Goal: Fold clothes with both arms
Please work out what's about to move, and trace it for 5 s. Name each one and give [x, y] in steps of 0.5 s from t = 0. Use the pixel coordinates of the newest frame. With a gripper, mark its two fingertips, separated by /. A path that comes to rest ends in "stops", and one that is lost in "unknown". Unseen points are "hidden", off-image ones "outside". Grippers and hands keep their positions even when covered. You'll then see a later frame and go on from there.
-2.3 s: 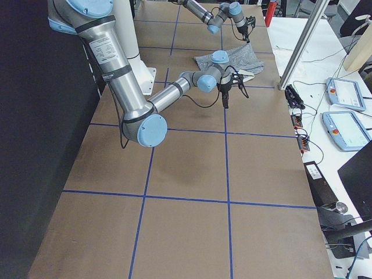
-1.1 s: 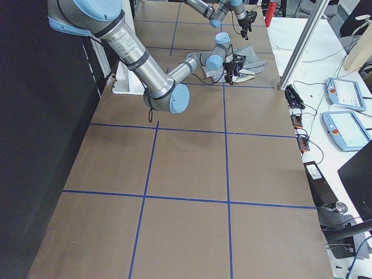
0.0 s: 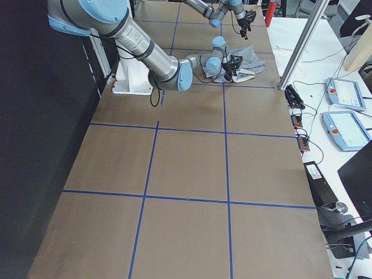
striped polo shirt: [235, 65] [235, 65] [233, 67] [230, 75] [228, 79] [226, 81] [224, 84] stops
robot's right gripper: [236, 76]/[233, 83] [235, 78]/[233, 81] [234, 77]/[234, 77] [227, 84]/[226, 85] [216, 97]/[216, 98] [214, 101]/[213, 103] [209, 95]/[206, 105] [198, 84]/[197, 93] [189, 84]/[192, 90] [187, 86]/[189, 90] [188, 86]/[189, 87]

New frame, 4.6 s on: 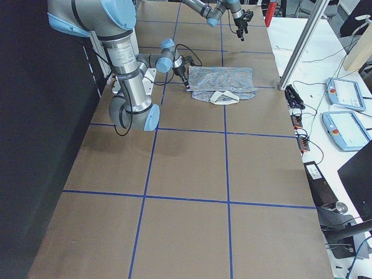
robot's right gripper: [187, 86]/[189, 89] [188, 86]/[189, 87] [192, 82]/[192, 82] [195, 78]/[195, 78] [185, 88]/[185, 89] [182, 88]/[182, 92] [194, 81]/[194, 90] [197, 84]/[197, 91] [196, 90]/[197, 94] [197, 93]/[197, 94] [197, 96]/[197, 97]

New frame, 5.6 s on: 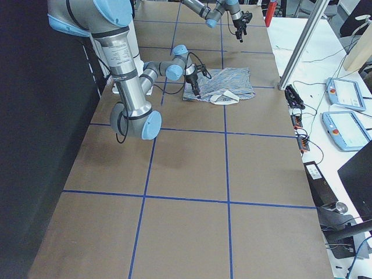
robot's right gripper: [198, 94]/[199, 99] [210, 84]/[211, 92] [220, 85]/[221, 89] [222, 89]/[223, 92] [222, 91]/[222, 91] [226, 85]/[226, 85] [229, 86]/[229, 86] [227, 95]/[228, 99] [229, 90]/[231, 99] [235, 85]/[236, 93] [234, 85]/[235, 92]

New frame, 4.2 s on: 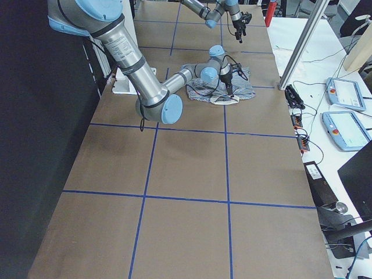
robot's left gripper: [244, 38]/[241, 45] [244, 38]/[241, 45] [244, 38]/[240, 45] [244, 39]/[240, 45] [244, 39]/[240, 45] [240, 39]/[237, 44] [227, 48]/[225, 52] [210, 56]/[209, 58] [195, 66]/[197, 67] [192, 69]/[193, 70] [191, 69]/[193, 71]
robot's right gripper: [231, 88]/[232, 98] [235, 84]/[236, 91] [233, 87]/[234, 94] [234, 92]/[235, 97] [242, 99]/[244, 105] [245, 97]/[247, 103] [227, 85]/[227, 94] [209, 76]/[206, 88] [204, 74]/[199, 86] stops

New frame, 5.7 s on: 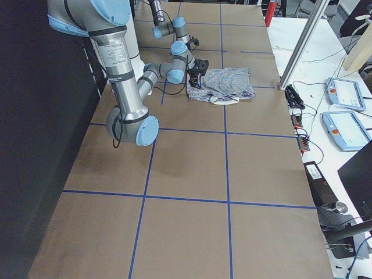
striped polo shirt: [220, 85] [220, 85] [220, 85] [220, 85] [220, 85] [221, 85] [222, 85] [222, 85] [222, 84] [212, 81] [205, 82]
robot's left gripper: [190, 70]/[191, 71] [189, 70]/[190, 72] [189, 72]/[189, 72] [189, 72]/[189, 72] [188, 72]/[188, 72] [188, 72]/[188, 72] [188, 72]/[188, 72] [188, 72]/[188, 72] [187, 70]/[187, 70] [177, 52]/[177, 52] [183, 48]/[183, 49]
robot's right gripper: [204, 75]/[199, 87] [204, 75]/[199, 87] [204, 76]/[199, 88] [199, 80]/[195, 91] [198, 90]/[194, 98] [198, 92]/[193, 100] [197, 93]/[193, 99] [196, 95]/[195, 96] [195, 91]/[195, 92] [189, 76]/[188, 77] [191, 75]/[191, 76]

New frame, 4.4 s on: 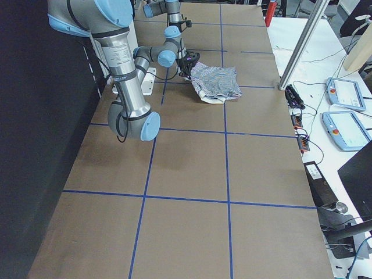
robot's left gripper: [179, 54]/[179, 55] [180, 48]/[180, 48] [201, 51]/[201, 51] [215, 57]/[215, 57] [218, 62]/[218, 62] [221, 59]/[221, 61] [224, 50]/[222, 56] stops
robot's right gripper: [190, 78]/[189, 79] [189, 76]/[189, 76] [209, 78]/[208, 78] [221, 84]/[220, 85] [222, 88]/[222, 89] [225, 85]/[223, 89] [223, 75]/[220, 85] [215, 78]/[214, 86] [213, 82]/[213, 90] [224, 84]/[223, 92] [238, 88]/[237, 95]

